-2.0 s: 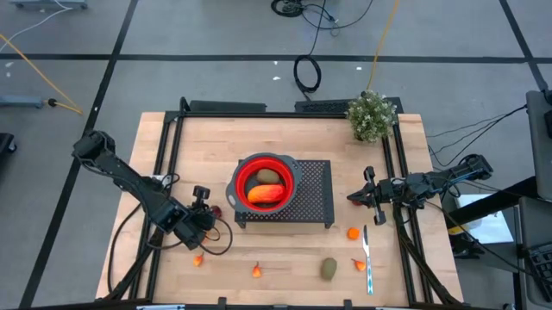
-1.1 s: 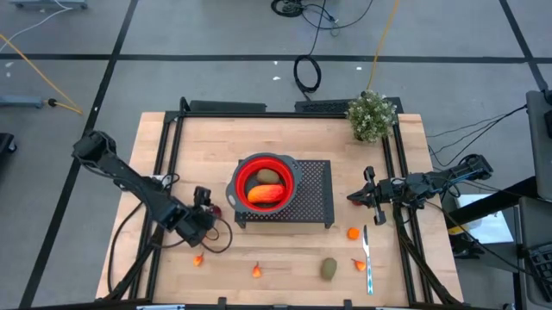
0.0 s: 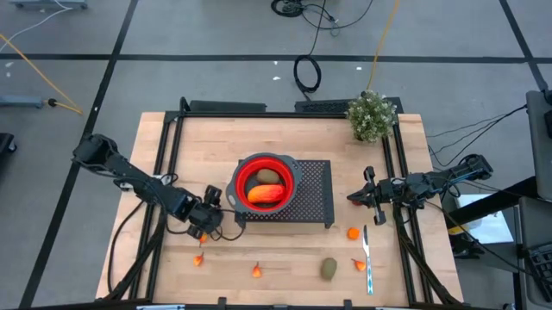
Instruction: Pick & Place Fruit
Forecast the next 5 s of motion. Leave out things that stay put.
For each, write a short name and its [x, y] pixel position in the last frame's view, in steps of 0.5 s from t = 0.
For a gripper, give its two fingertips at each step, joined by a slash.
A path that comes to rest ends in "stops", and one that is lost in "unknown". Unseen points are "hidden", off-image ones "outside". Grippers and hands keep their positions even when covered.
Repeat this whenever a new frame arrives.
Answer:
dark red pomegranate: hidden hidden hidden hidden hidden hidden [224, 269] [242, 246] [241, 222] [243, 218] [248, 227]
robot's left gripper: [221, 207]/[215, 220] [220, 208]/[215, 218] [219, 207]/[215, 218] [207, 213]/[205, 225] [199, 222]/[198, 235] [196, 248]/[198, 260] [234, 271]/[232, 282] [249, 239]/[246, 248] [246, 212]/[244, 212] [247, 210]/[244, 203] [254, 219]/[252, 214]

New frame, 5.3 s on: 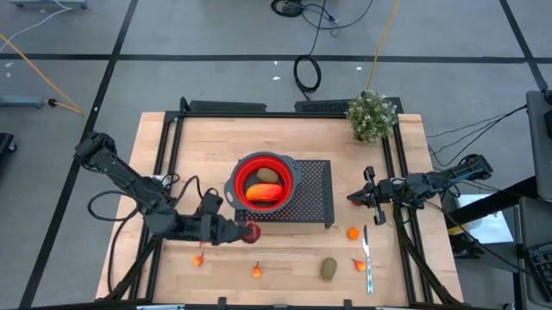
dark red pomegranate: [250, 232] [232, 236] [219, 244] [241, 218] [262, 191] [264, 173] [256, 165] hidden hidden hidden hidden
robot's left gripper: [256, 231]/[252, 231] [241, 232]/[228, 241] [227, 238]/[210, 253] [254, 207]/[250, 218] [263, 180]/[267, 191] [265, 163]/[271, 174] [256, 162]/[262, 172] [257, 170]/[262, 181] [256, 172]/[260, 184] [256, 173]/[259, 186] [255, 168]/[259, 189]

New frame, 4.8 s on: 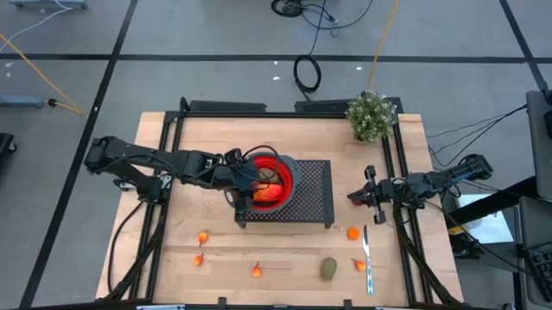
robot's left gripper: [255, 171]/[259, 189] [256, 153]/[263, 175] [238, 136]/[247, 157] [228, 139]/[234, 161] [215, 144]/[219, 165] [207, 145]/[211, 164] [204, 153]/[205, 172] [204, 154]/[205, 173] [204, 152]/[205, 170] [204, 159]/[205, 162] [204, 159]/[205, 163]
robot's right gripper: [347, 197]/[347, 197] [350, 193]/[350, 193] [358, 186]/[358, 186] [359, 184]/[359, 184] [352, 185]/[352, 185] [348, 188]/[348, 188] [348, 192]/[348, 192] [355, 196]/[355, 196] [356, 190]/[356, 190] [356, 194]/[357, 189] [360, 194]/[363, 186]

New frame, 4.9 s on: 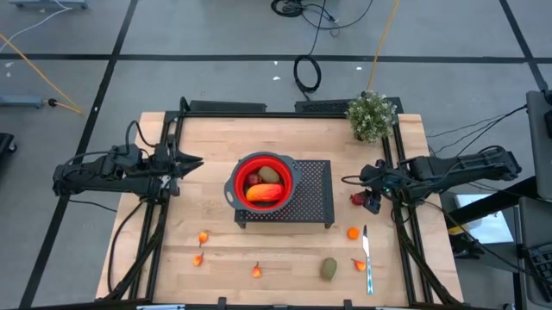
robot's left gripper: [204, 159]/[205, 162] [205, 160]/[205, 164] [204, 169]/[204, 172] [193, 166]/[193, 170] [193, 167]/[193, 170] [192, 174]/[191, 178] [205, 177]/[205, 180] [213, 181]/[212, 185] stops
robot's right gripper: [359, 194]/[362, 186] [360, 196]/[363, 187] [360, 196]/[363, 187] [359, 201]/[364, 184] stops

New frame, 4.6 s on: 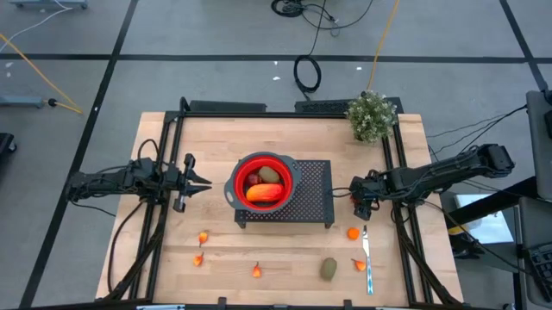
small red pomegranate: [358, 200] [355, 191] [352, 182] [354, 177] [362, 178] [371, 179] [365, 166] [342, 146] [328, 150] [303, 160] [281, 168]
robot's right gripper: [355, 204]/[360, 192] [354, 202]/[359, 195] [349, 195]/[355, 190] [338, 170]/[342, 165] [343, 171]/[340, 161] [376, 187]/[369, 172] [356, 165]/[351, 153] [345, 137]/[342, 135] [322, 153]/[321, 148] [294, 168]/[297, 158] [277, 175]/[279, 164]

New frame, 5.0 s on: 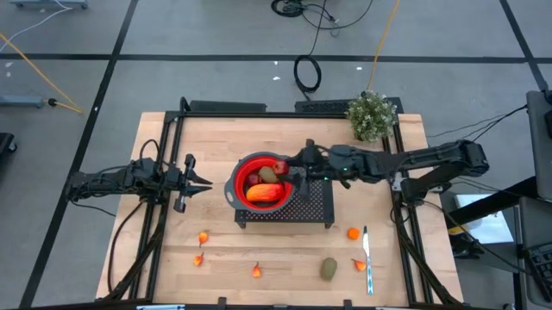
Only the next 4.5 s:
robot's right gripper: [277, 175]/[279, 164] [277, 184]/[278, 173] [277, 185]/[278, 173] [278, 186]/[279, 172] [289, 180]/[289, 169] [314, 203]/[314, 202] [343, 231]/[343, 231] [357, 232]/[356, 232] [359, 230]/[358, 229] [357, 236]/[352, 222]

